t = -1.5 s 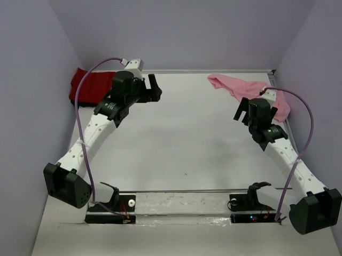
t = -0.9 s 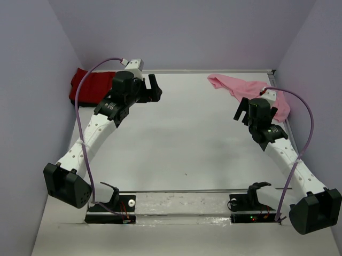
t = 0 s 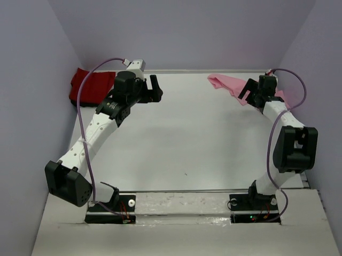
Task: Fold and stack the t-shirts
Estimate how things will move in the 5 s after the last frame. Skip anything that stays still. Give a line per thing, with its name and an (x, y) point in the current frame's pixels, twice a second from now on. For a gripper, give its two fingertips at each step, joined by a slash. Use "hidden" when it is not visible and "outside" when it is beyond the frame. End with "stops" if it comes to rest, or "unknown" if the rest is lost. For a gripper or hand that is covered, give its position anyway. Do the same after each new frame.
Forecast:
pink t-shirt: (253, 94) (253, 94) (253, 94) (253, 94) (253, 94) (251, 89) (234, 94) (217, 99) (210, 110) (207, 114) (205, 119)
robot's left gripper: (145, 92)/(162, 92) (145, 92)/(162, 92) (145, 92)/(162, 92) (145, 92)/(162, 92) (145, 92)/(162, 92) (144, 92)/(162, 92) (144, 92)/(162, 92) (138, 90)/(156, 89) (138, 89)/(156, 88) (166, 99)/(174, 98) (187, 117)/(188, 112)
robot's right gripper: (242, 96)/(257, 103) (241, 95)/(252, 103) (242, 97)/(248, 102) (241, 95)/(250, 102) (243, 96)/(250, 101) (243, 94)/(243, 94) (220, 103)/(220, 103) (197, 102)/(197, 102) (237, 56)/(237, 56) (215, 74)/(215, 74) (218, 72)/(218, 72)

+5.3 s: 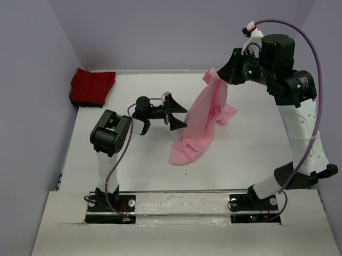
pink t-shirt: (204, 121) (204, 122) (204, 123) (204, 124) (205, 126) (201, 124) (194, 119) (177, 117) (176, 137) (178, 168) (174, 161)
robot's left gripper: (187, 123)/(187, 110) (178, 99)/(183, 95) (182, 118)/(192, 114) (189, 121)/(197, 117) (202, 121)/(202, 121) (191, 119)/(191, 119) (170, 106)/(170, 106) (142, 97)/(142, 97) (119, 113)/(119, 113) (118, 131)/(118, 131) (144, 123)/(144, 123)
robot's right gripper: (217, 72)/(217, 72) (215, 75)/(215, 75) (216, 75)/(216, 75) (216, 74)/(216, 74) (216, 73)/(216, 73) (226, 72)/(226, 72) (233, 79)/(233, 79) (229, 95)/(229, 95) (246, 121)/(246, 121) (258, 153)/(258, 153) (222, 128)/(222, 128)

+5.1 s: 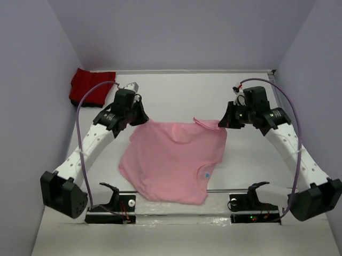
pink t-shirt: (174, 160) (179, 144) (183, 138) (184, 138) (184, 138) (184, 138) (184, 138) (184, 138) (184, 138) (182, 135) (181, 124)
robot's left gripper: (148, 117)/(148, 117) (162, 102)/(162, 102) (165, 99)/(177, 94) (139, 98)/(147, 87) (143, 104)/(150, 92) (142, 112)/(149, 100) (143, 113)/(149, 102) (145, 111)/(149, 104) (147, 109)/(148, 108) (140, 102)/(140, 102) (131, 77)/(131, 77)
robot's right gripper: (219, 124)/(219, 124) (218, 113)/(218, 113) (227, 108)/(227, 108) (226, 114)/(226, 114) (226, 113)/(226, 113) (226, 113)/(226, 113) (226, 112)/(226, 112) (227, 112)/(227, 112) (227, 112)/(227, 112) (230, 110)/(230, 110) (230, 102)/(230, 102)

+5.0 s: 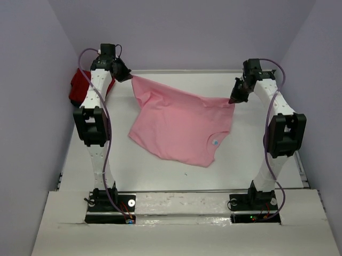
pink t-shirt: (181, 124) (183, 103) (168, 95) (172, 104) (177, 115) (180, 123) (182, 124) (184, 125) (179, 132) (190, 146) (184, 142)
robot's left gripper: (131, 77)/(131, 77) (126, 60)/(126, 60) (117, 50)/(117, 50) (113, 64)/(113, 64) (112, 81)/(112, 81) (101, 81)/(101, 81) (108, 84)/(108, 84) (96, 59)/(96, 59) (63, 74)/(63, 74) (80, 95)/(80, 95) (98, 108)/(98, 108)
robot's right gripper: (230, 102)/(230, 102) (229, 70)/(229, 70) (229, 75)/(229, 75) (234, 80)/(234, 80) (236, 89)/(236, 89) (242, 100)/(242, 100) (247, 95)/(247, 95) (258, 78)/(258, 78) (283, 91)/(283, 91) (290, 94)/(290, 94) (272, 107)/(272, 107)

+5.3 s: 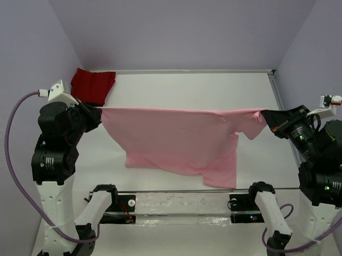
pink t-shirt: (181, 140) (182, 138) (181, 134) (180, 129) (180, 124) stops
robot's left gripper: (101, 109)/(101, 109) (110, 102)/(110, 102) (115, 93)/(115, 93) (123, 85)/(123, 85) (129, 79)/(129, 79) (129, 82)/(129, 82) (129, 82)/(129, 82) stops
robot's right gripper: (266, 107)/(266, 107) (258, 102)/(258, 102) (249, 94)/(249, 94) (242, 90)/(242, 90) (234, 88)/(234, 88) (230, 90)/(230, 90) (228, 86)/(228, 86) (226, 84)/(226, 84) (224, 89)/(224, 89) (222, 90)/(222, 90) (221, 84)/(221, 84)

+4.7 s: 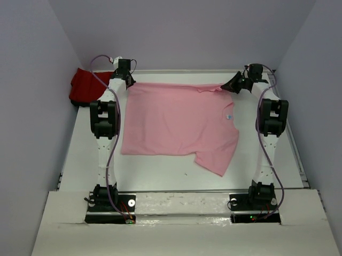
pink t-shirt: (180, 123) (180, 123) (179, 123) (179, 124) (179, 125) (179, 126) (180, 127) (180, 128) stops
robot's left gripper: (128, 85)/(128, 85) (128, 86)/(128, 86) (126, 83)/(126, 83) (126, 83)/(126, 83) (127, 87)/(127, 87) (127, 88)/(127, 88) (128, 89)/(128, 89) (130, 90)/(130, 90) (133, 98)/(133, 98) (132, 104)/(132, 104) (127, 105)/(127, 105)
robot's right gripper: (222, 87)/(222, 87) (221, 86)/(221, 86) (221, 87)/(221, 87) (220, 90)/(220, 90) (221, 89)/(221, 89) (221, 92)/(221, 92) (221, 94)/(221, 94) (221, 100)/(221, 100) (223, 108)/(223, 108) (225, 112)/(225, 112) (225, 114)/(225, 114)

